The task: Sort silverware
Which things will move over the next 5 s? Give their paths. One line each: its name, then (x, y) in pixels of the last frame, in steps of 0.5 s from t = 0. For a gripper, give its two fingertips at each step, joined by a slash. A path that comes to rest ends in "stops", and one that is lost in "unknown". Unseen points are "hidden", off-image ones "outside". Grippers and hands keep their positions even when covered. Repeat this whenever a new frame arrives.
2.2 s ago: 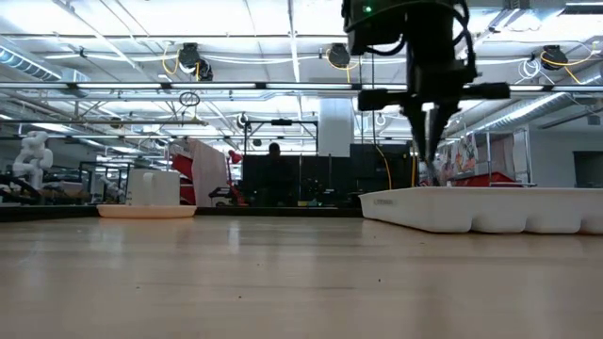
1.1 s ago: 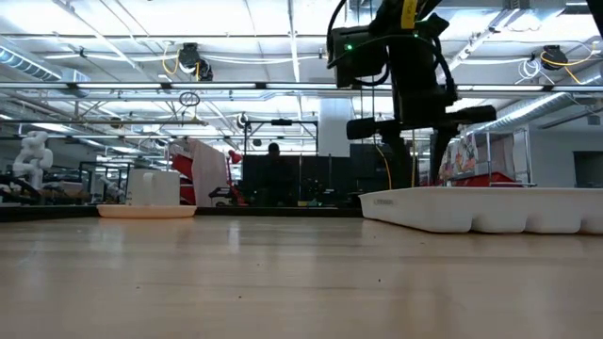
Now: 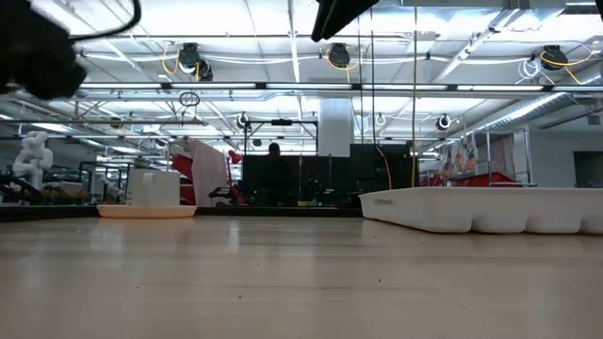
silver table knife: hidden hidden hidden hidden (187, 231) (187, 231) (187, 231) (188, 231) (190, 231) (192, 231) (206, 230)
robot's left gripper: outside outside outside (175, 226)/(175, 226) (274, 149)/(274, 149) (87, 78)/(87, 78) outside outside outside outside outside
robot's right gripper: (325, 40)/(317, 42) (335, 44)/(327, 47) (353, 51)/(344, 55) (353, 51)/(344, 55) (361, 46)/(349, 52) (306, 47)/(297, 54) (234, 66)/(224, 76) (182, 163)/(176, 164) (190, 222)/(183, 216) (217, 275)/(210, 271) (215, 256)/(214, 256)

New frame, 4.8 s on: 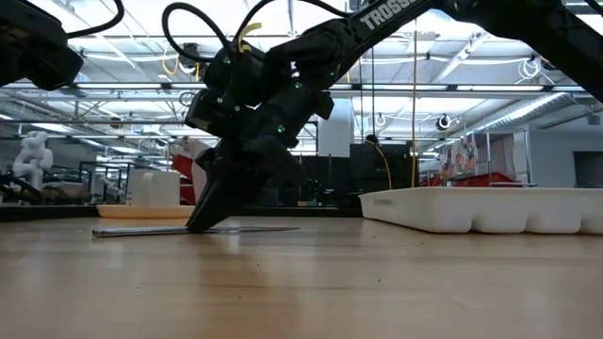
silver table knife: (193, 231) (227, 219) (285, 172) (377, 140) (398, 149) (419, 157) (435, 164) hidden hidden hidden hidden
robot's left gripper: outside outside outside outside (11, 159)/(11, 159) (23, 158)/(23, 158) (30, 158)/(30, 158) (32, 158)/(32, 158) (103, 134)/(105, 132) outside outside
robot's right gripper: (217, 280)/(217, 280) (224, 222)/(224, 222) (277, 170)/(277, 170) (392, 133)/(392, 133) (415, 131)/(415, 131) (454, 152)/(454, 152) (430, 165)/(430, 165) (416, 192)/(415, 192) (416, 150)/(410, 151) outside outside

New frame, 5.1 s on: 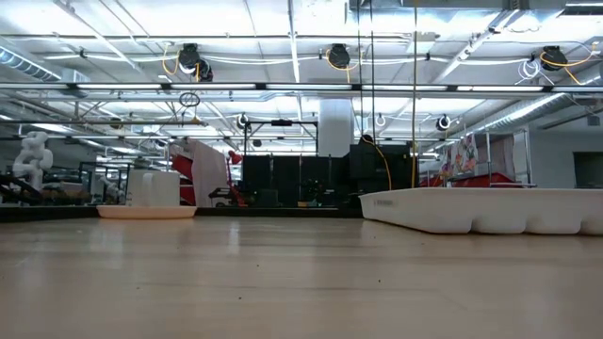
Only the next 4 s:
robot's left gripper: outside outside (136, 3)/(135, 1) (147, 55)/(146, 53) (148, 74)/(147, 72) stops
robot's right gripper: outside outside outside (507, 43)/(502, 46) (497, 49)/(492, 53) stops

